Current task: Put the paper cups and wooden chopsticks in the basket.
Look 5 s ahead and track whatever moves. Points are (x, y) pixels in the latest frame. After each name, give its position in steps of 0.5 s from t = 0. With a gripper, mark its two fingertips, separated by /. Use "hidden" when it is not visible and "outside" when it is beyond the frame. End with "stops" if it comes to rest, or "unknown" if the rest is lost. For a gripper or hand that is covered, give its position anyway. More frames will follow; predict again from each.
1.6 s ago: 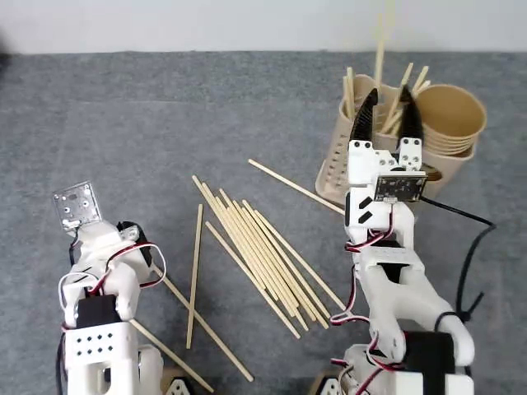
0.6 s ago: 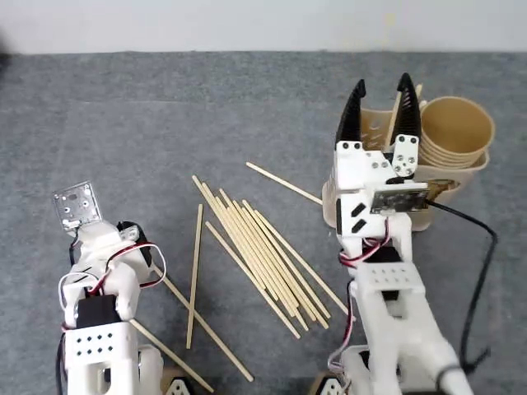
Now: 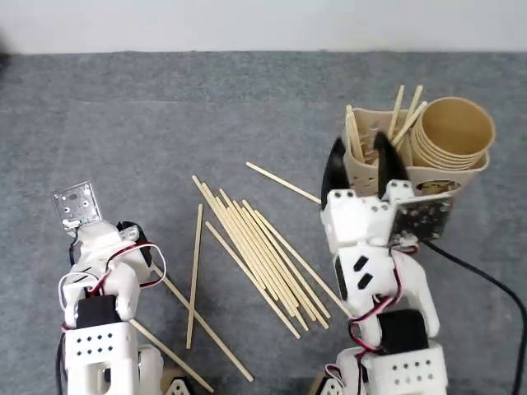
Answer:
wooden chopstick: (240, 241) (240, 241) (240, 241) (240, 241) (240, 241) (241, 241) (236, 243) (232, 244) (232, 244) (229, 245) (215, 247)
wooden chopstick: (229, 232) (229, 232) (229, 232) (229, 232) (229, 232) (229, 232) (223, 234) (218, 236) (218, 236) (216, 237) (207, 240)
wooden chopstick: (194, 276) (194, 276) (194, 276) (194, 276) (194, 276) (194, 276) (193, 277) (192, 277) (191, 277) (190, 278) (184, 283)
wooden chopstick: (253, 280) (253, 280) (253, 280) (253, 280) (253, 280) (253, 280) (246, 285) (242, 288) (242, 288) (237, 290) (211, 302)
wooden chopstick: (202, 322) (202, 322) (202, 322) (202, 322) (202, 322) (202, 322) (202, 322) (202, 322) (202, 322) (200, 323) (191, 326)
left gripper: (120, 225)/(128, 224) (132, 223)/(141, 221) (144, 221)/(153, 219) (164, 214)/(178, 216) (178, 212)/(200, 217) (187, 204)/(220, 209) (190, 206)/(214, 212) (188, 205)/(205, 210) (187, 201)/(205, 204) (187, 197)/(204, 198) (190, 197)/(200, 198)
right gripper: (339, 137)/(380, 132) (357, 179)/(397, 178) (375, 220)/(413, 224) (377, 227)/(413, 230) stops

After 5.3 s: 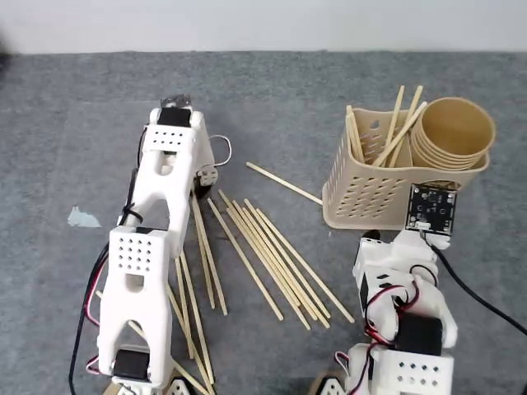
wooden chopstick: (207, 248) (212, 209) (239, 150) (294, 84) (333, 65) (349, 113) (362, 152) stops
left gripper: (193, 197)/(198, 197) (194, 156)/(200, 155) (217, 92)/(224, 91) (267, 36)/(274, 34) (296, 4)/(312, 3) (294, 12)/(329, 12) (267, 19)/(319, 18) (145, 27)/(201, 14) (107, 118)/(143, 102) (108, 186)/(137, 171) (119, 227)/(152, 210)
right gripper: (375, 230)/(412, 234) (375, 230)/(412, 234) (374, 231)/(410, 234) (368, 230)/(404, 233) (364, 229)/(400, 232) (364, 228)/(401, 231) (360, 227)/(398, 229) (338, 228)/(376, 221) (315, 235)/(350, 225) (289, 241)/(320, 229) (268, 238)/(294, 225)

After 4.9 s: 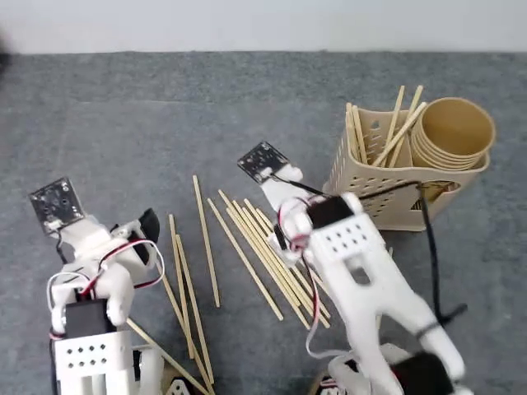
wooden chopstick: (306, 266) hidden hidden hidden (290, 234) (291, 179) (343, 109) (402, 70) (391, 75) (385, 118) (385, 145)
wooden chopstick: (287, 258) (287, 258) (287, 258) (287, 250) (284, 228) (287, 174) (340, 107) (399, 70) (388, 77) (386, 121) (389, 146)
left gripper: (118, 225)/(151, 208) (123, 235)/(156, 219) stops
right gripper: (272, 239)/(298, 225) (254, 237)/(276, 224) (257, 230)/(272, 221) (259, 218)/(269, 211) (254, 190)/(262, 185) (258, 134)/(268, 129) (319, 58)/(333, 55) (386, 10)/(402, 8) (385, 34)/(402, 31) (383, 52)/(410, 50) (382, 97)/(417, 94)

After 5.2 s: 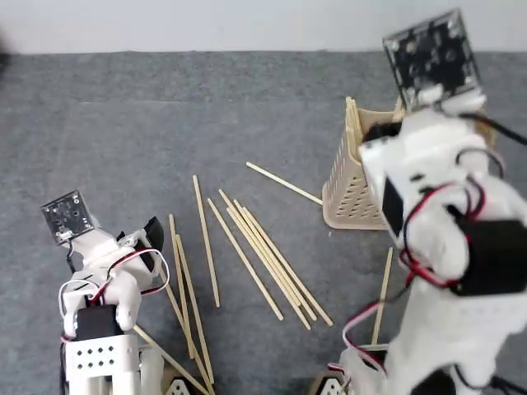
wooden chopstick: (181, 286) (181, 286) (181, 286) (181, 286) (181, 286) (181, 286) (182, 286) (184, 285) (187, 276) (210, 182) (271, 80)
wooden chopstick: (195, 309) (195, 309) (195, 309) (195, 309) (195, 309) (195, 309) (194, 308) (188, 304) (188, 295) stops
wooden chopstick: (185, 328) (185, 328) (185, 328) (185, 328) (185, 328) (185, 328) (180, 330) (160, 338) (163, 337) stops
left gripper: (123, 232)/(156, 216) (121, 235)/(138, 228) (113, 229)/(126, 225) (138, 235)/(154, 233) (151, 240)/(174, 240) (160, 248)/(187, 247) (167, 253)/(184, 253) (180, 241)/(191, 243) (180, 213)/(187, 213) (187, 116)/(195, 114) (238, 26)/(246, 24)
right gripper: (380, 123)/(416, 120) (359, 212)/(392, 207) (343, 233)/(375, 228) (343, 237)/(375, 233) (344, 237)/(377, 234) (345, 237)/(378, 234) (345, 237)/(378, 234) (345, 237)/(378, 234) (345, 237)/(378, 234) (345, 245)/(377, 241) (340, 253)/(372, 248)

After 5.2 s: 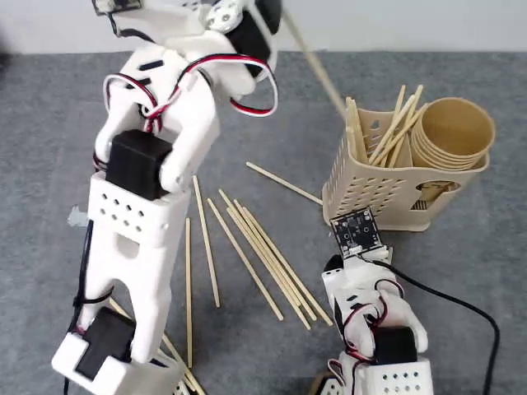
wooden chopstick: (303, 45) (330, 92) (357, 139) (362, 148) stops
wooden chopstick: (189, 293) (189, 293) (189, 293) (189, 293) (189, 293) (189, 293) (188, 293) (187, 293) (188, 269) (213, 147) (295, 52)
left gripper: (268, 0)/(276, 0) (282, 22)/(305, 24) (297, 43)/(334, 48) (191, 119)/(216, 120) (165, 199)/(186, 201) (168, 226)/(188, 227) (174, 235)/(190, 237) (181, 237)/(194, 238) (188, 214)/(197, 215) (203, 92)/(211, 92) (269, 0)/(278, 0)

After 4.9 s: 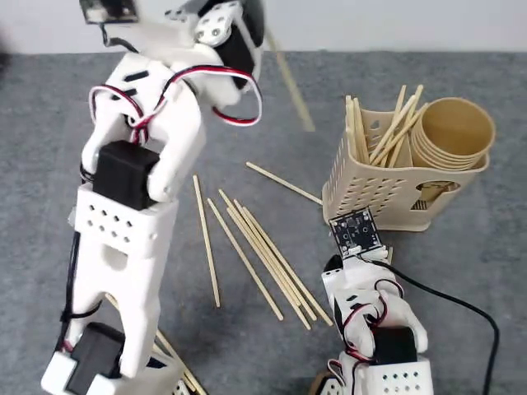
wooden chopstick: (277, 49) (351, 77) (359, 146) stops
wooden chopstick: (162, 337) (162, 337) (162, 337) (162, 337) (162, 337) (162, 337) (162, 337) (162, 337) (166, 335) (184, 310) (202, 280)
wooden chopstick: (144, 336) (144, 336) (144, 336) (144, 336) (144, 336) (144, 336) (144, 336) (146, 334) (153, 327) (173, 299) (194, 270)
left gripper: (250, 0)/(259, 0) (329, 13)/(341, 12) (323, 57)/(347, 61) (227, 76)/(253, 75) (117, 160)/(140, 156) (82, 254)/(102, 249) (90, 281)/(128, 271) (102, 288)/(140, 278) (121, 282)/(145, 275) (151, 249)/(160, 246) (170, 221)/(177, 217)

